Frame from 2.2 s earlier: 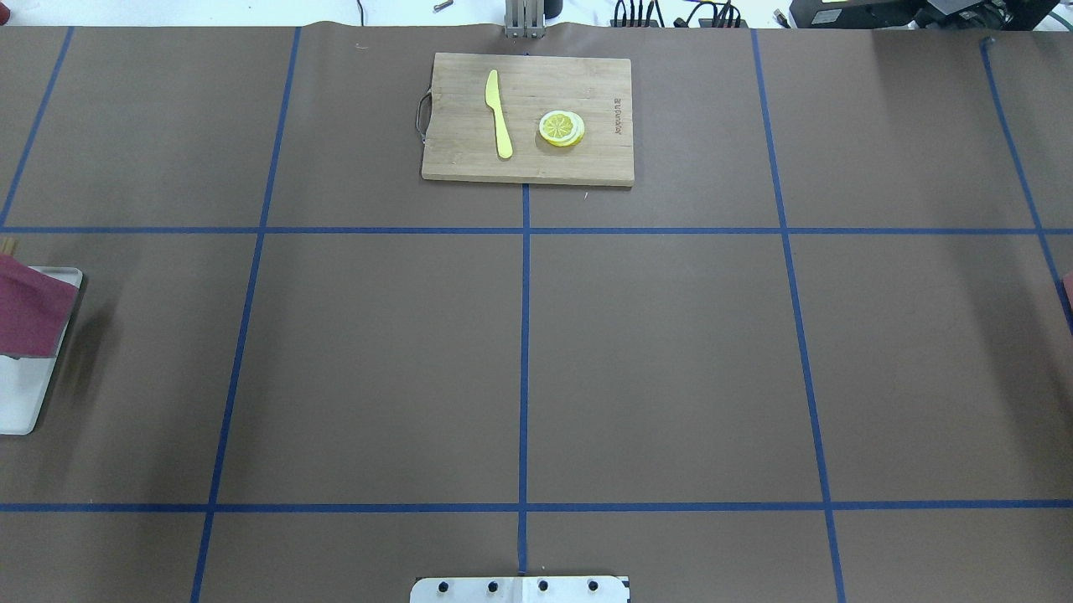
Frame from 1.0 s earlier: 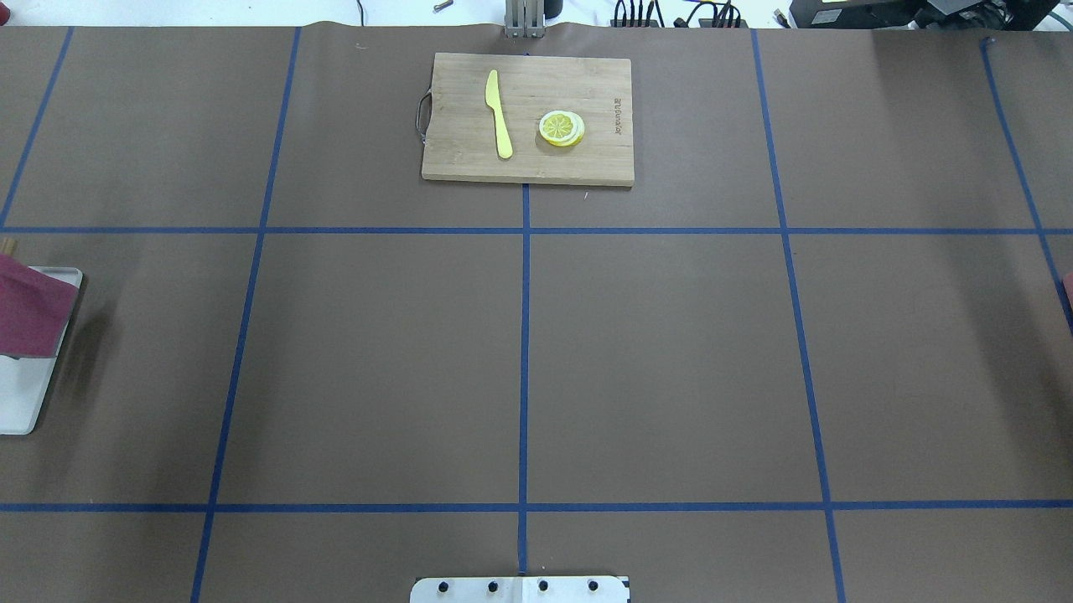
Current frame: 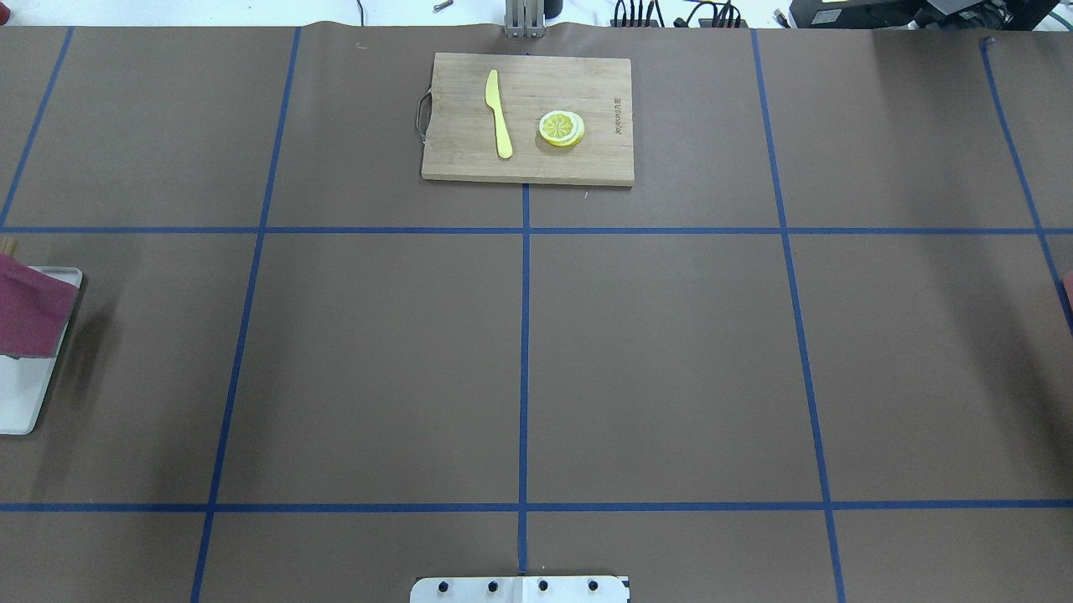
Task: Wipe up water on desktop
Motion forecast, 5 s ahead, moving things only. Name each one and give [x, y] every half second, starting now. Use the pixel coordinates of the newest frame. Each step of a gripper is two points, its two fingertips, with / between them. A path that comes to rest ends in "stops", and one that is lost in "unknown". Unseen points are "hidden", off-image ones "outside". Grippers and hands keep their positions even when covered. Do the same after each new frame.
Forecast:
pink cloth: [27, 310] [27, 310] [27, 310] [27, 310] [27, 310] [27, 310] [27, 310] [27, 309] [26, 306] [30, 282] [49, 218]
robot's left gripper: outside outside outside outside outside outside outside outside outside outside [10, 161]/[12, 160]

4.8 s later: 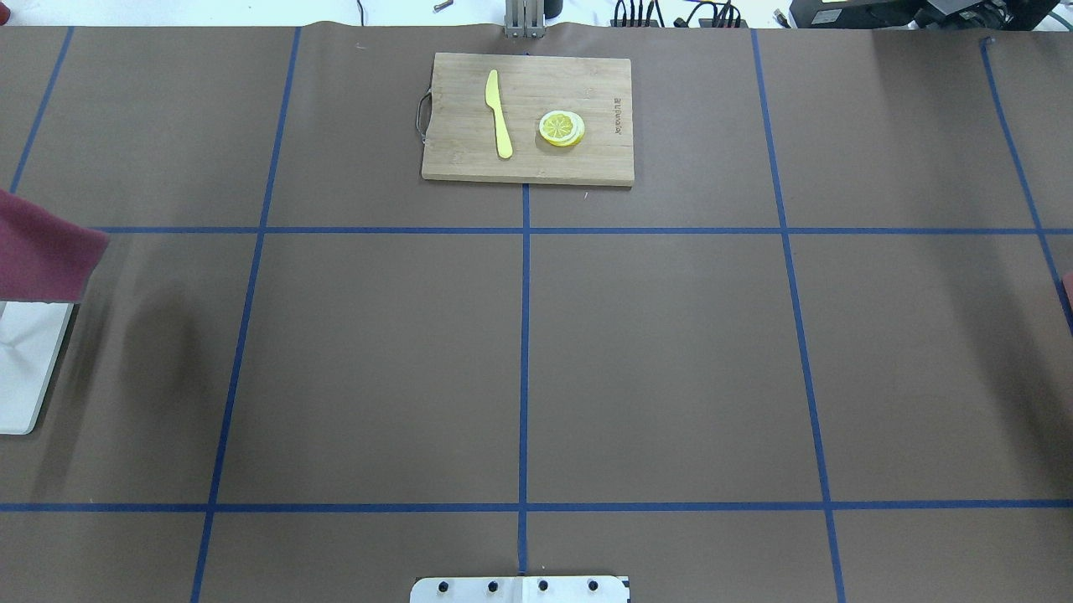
pink cloth: [37, 253] [89, 190] [165, 166] [250, 145] [359, 116] [404, 106] [415, 114] [435, 125] [458, 147] [469, 157] [469, 159]
robot's left gripper: outside [42, 123]/[43, 123] [117, 94]/[118, 93] [217, 78]/[218, 76] [328, 58]/[328, 56] [364, 47]/[365, 45] [373, 58]/[374, 56] [402, 75]/[403, 73] [428, 101]/[428, 99] [435, 110]/[436, 108] [433, 112]/[433, 110]
robot's right gripper: outside [1048, 165]/outside [868, 154]/[922, 148] [658, 171]/[716, 171] [542, 221]/[606, 217] [494, 244]/[560, 239] [494, 255]/[561, 233] [476, 244]/[544, 221] [461, 235]/[529, 213] [465, 229]/[518, 213] [486, 219]/[489, 218]

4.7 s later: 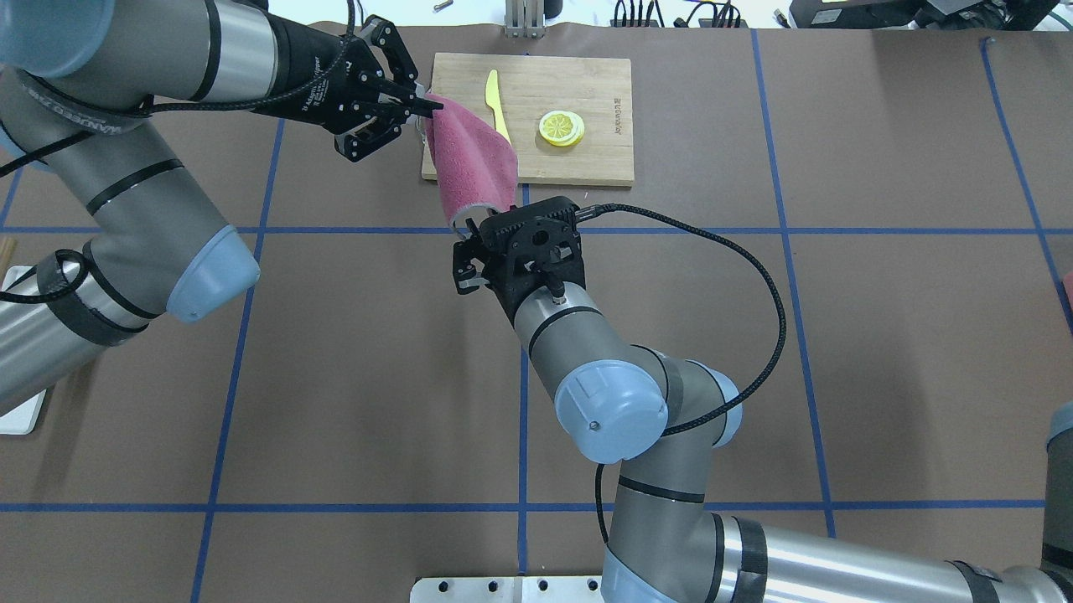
pink cloth: [471, 159] [467, 159] [464, 165] [484, 198] [504, 232] [518, 219] [551, 205] [598, 203] [668, 263] [708, 337] [711, 393]
robot's left gripper: [435, 110]/[436, 108] [432, 112]/[432, 110] [426, 116]/[428, 111] [376, 144]/[397, 95] [298, 128]/[342, 60] [204, 90]/[264, 52] [50, 54]/[125, 59] outside outside outside outside
robot's right gripper: [472, 224]/[507, 214] [485, 219]/[488, 218] [486, 218]/[488, 218] [497, 222]/[499, 221] [504, 220]/[506, 219] [526, 201]/[528, 200] [548, 185]/[550, 185] [604, 182]/[606, 182] [680, 224]/[682, 223] [738, 304]/[740, 303] [785, 394]/[787, 392]

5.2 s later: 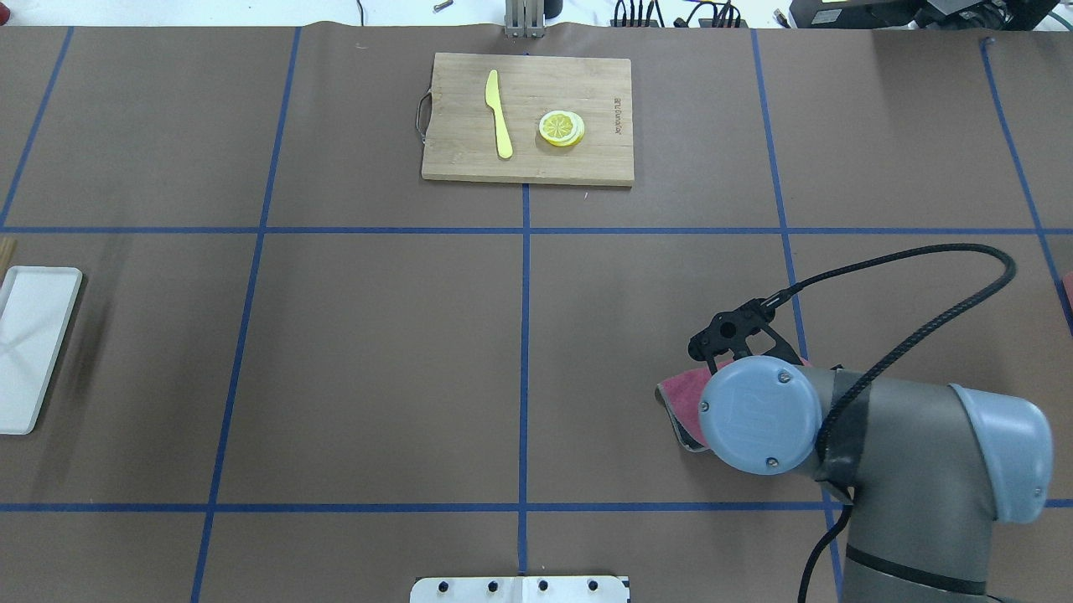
pink cloth: [714, 402] [746, 396] [708, 399] [662, 404] [688, 407] [745, 418] [725, 414] [704, 409] [685, 404] [749, 415] [800, 312]
robot's right gripper: [796, 409]/[798, 408] [760, 411]/[761, 410] [707, 418]/[709, 416] [659, 429]/[660, 427] [740, 422]/[741, 421] [813, 407]/[815, 406] [734, 391]/[735, 389] [645, 406]/[646, 404] [737, 414]/[739, 412] [812, 386]/[813, 384] [819, 294]/[822, 293]

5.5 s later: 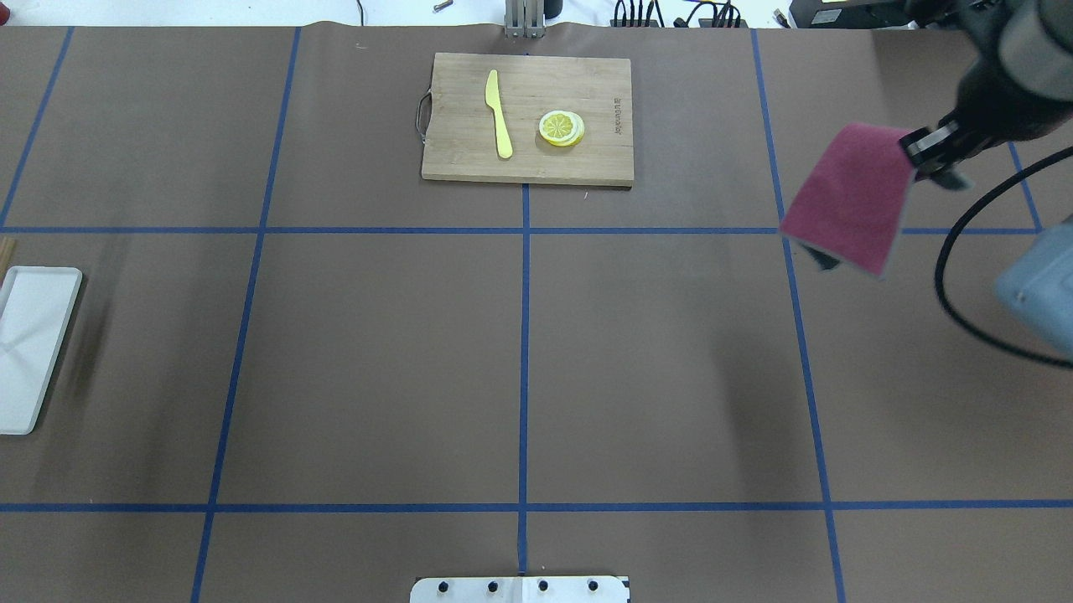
pink cloth: [850, 198] [1034, 201] hidden hidden hidden hidden hidden hidden hidden hidden hidden
robot's right gripper: [958, 158]/[961, 157] outside outside outside outside outside outside outside outside outside outside

